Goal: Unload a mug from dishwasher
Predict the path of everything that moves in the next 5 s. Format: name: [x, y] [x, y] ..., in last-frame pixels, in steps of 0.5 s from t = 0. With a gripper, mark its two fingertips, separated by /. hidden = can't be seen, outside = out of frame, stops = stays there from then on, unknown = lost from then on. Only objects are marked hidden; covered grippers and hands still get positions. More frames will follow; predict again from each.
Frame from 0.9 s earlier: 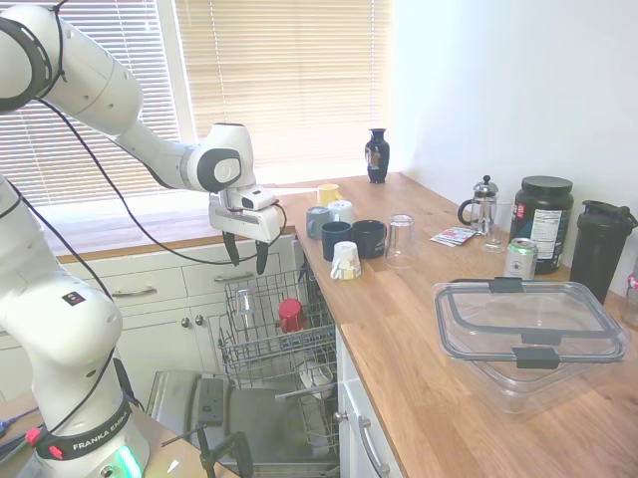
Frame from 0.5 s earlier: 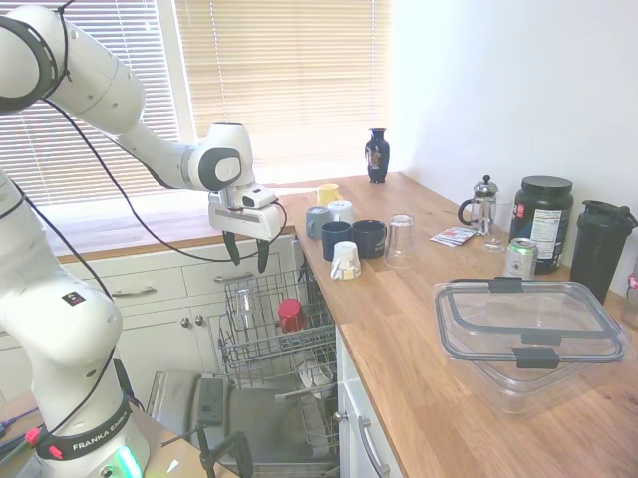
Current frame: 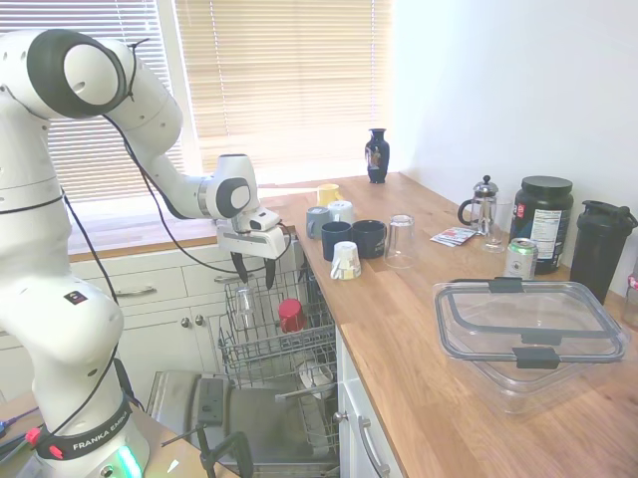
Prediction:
red mug: [291, 315] [291, 315] [291, 315] [291, 315] [291, 315] [291, 315] [292, 315] [294, 315] [297, 315] [298, 311] [296, 303]
gripper: [270, 286]/[247, 280] [273, 305]/[251, 299] [279, 318]/[257, 312] [289, 324]/[267, 319] [295, 326]/[273, 321] [294, 328]/[273, 324] [295, 331]/[273, 327] [292, 330]/[277, 327] [293, 329]/[288, 328] [291, 328]/[289, 327] [291, 315]/[289, 314]

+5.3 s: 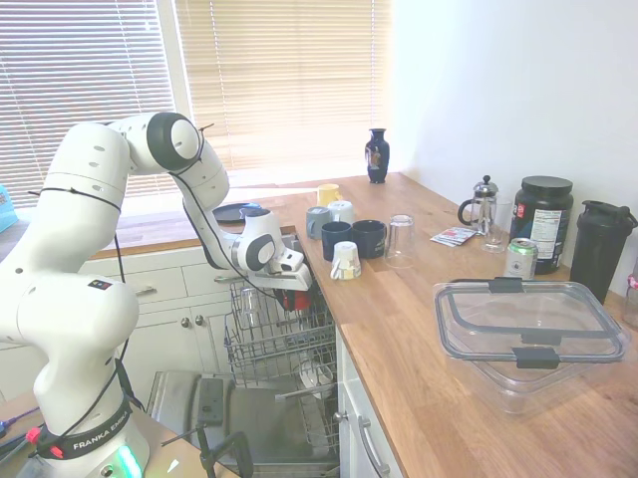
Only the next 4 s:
red mug: [295, 295] [293, 277] [293, 261] [296, 246] [305, 229] [312, 232] [316, 233] [320, 232] [324, 232]
gripper: [290, 308]/[288, 308] [283, 293]/[281, 293] [290, 272]/[287, 272] [288, 256]/[286, 256] [301, 239]/[299, 239] [306, 243]/[304, 243] [319, 245]/[317, 245] stops

